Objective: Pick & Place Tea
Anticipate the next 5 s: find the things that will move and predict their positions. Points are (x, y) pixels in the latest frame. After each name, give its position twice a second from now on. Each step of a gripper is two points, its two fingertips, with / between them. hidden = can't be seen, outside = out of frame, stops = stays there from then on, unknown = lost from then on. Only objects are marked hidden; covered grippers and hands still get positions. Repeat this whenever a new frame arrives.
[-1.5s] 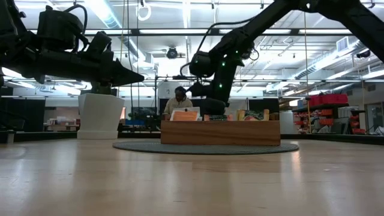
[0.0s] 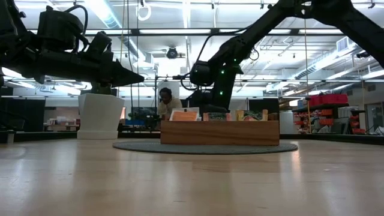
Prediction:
robot's left gripper: (143, 80)/(144, 79) (143, 80)/(144, 79) (144, 78)/(145, 77) (144, 78)/(145, 77) (144, 78)/(145, 77) (144, 78)/(145, 77) (144, 79)/(145, 78) (143, 82)/(144, 81) (146, 78)/(147, 76) (153, 92)/(155, 91) (160, 97)/(161, 97)
robot's right gripper: (213, 143)/(214, 141) (216, 141)/(216, 141) (216, 128)/(216, 128) (219, 123)/(224, 125) (221, 132)/(229, 136) (220, 134)/(228, 138) (221, 137)/(221, 138) (219, 133)/(219, 133) (214, 120)/(214, 120) (201, 116)/(201, 116) (198, 114)/(198, 114)

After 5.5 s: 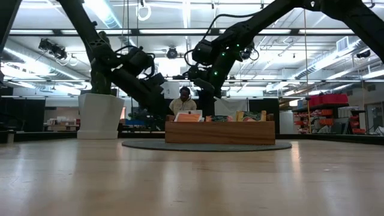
red tea packet: hidden hidden hidden hidden hidden (192, 85) (191, 80) (190, 78) (199, 84) (211, 92) (223, 104)
robot's left gripper: (169, 117)/(173, 116) (176, 111)/(178, 110) (176, 121)/(177, 121) (177, 112)/(177, 112) (178, 93)/(178, 93) (182, 85)/(182, 85) (182, 67)/(182, 67) (181, 69)/(181, 69) (186, 64)/(185, 63) (169, 67)/(169, 66) (152, 71)/(151, 69)
robot's right gripper: (196, 114)/(196, 114) (193, 112)/(193, 112) (191, 111)/(191, 111) (195, 103)/(195, 103) (190, 77)/(191, 77) (189, 73)/(191, 73) (192, 73)/(194, 73) (187, 67)/(188, 68) (196, 74)/(196, 74) (214, 72)/(214, 72) (222, 94)/(222, 94)

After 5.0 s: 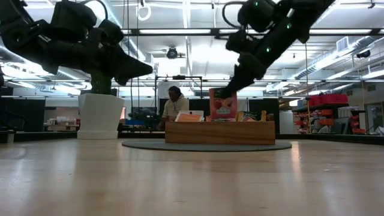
red tea packet: (223, 104) (222, 112) (220, 118) hidden hidden hidden hidden hidden hidden hidden hidden
robot's left gripper: (152, 71)/(151, 69) (152, 69)/(151, 67) (152, 70)/(151, 69) (152, 72)/(151, 70) (152, 76)/(152, 74) (154, 70)/(154, 70) (143, 57)/(143, 57) (119, 35)/(119, 35) (101, 30)/(101, 30) (100, 49)/(100, 49) (98, 53)/(98, 53)
robot's right gripper: (222, 94)/(222, 94) (223, 104)/(223, 104) (220, 110)/(220, 110) (220, 111)/(220, 111) (217, 100)/(219, 101) (222, 74)/(222, 74) (257, 52)/(257, 52) (277, 50)/(277, 50) (290, 59)/(290, 59) (298, 65)/(298, 65) (297, 69)/(297, 69)

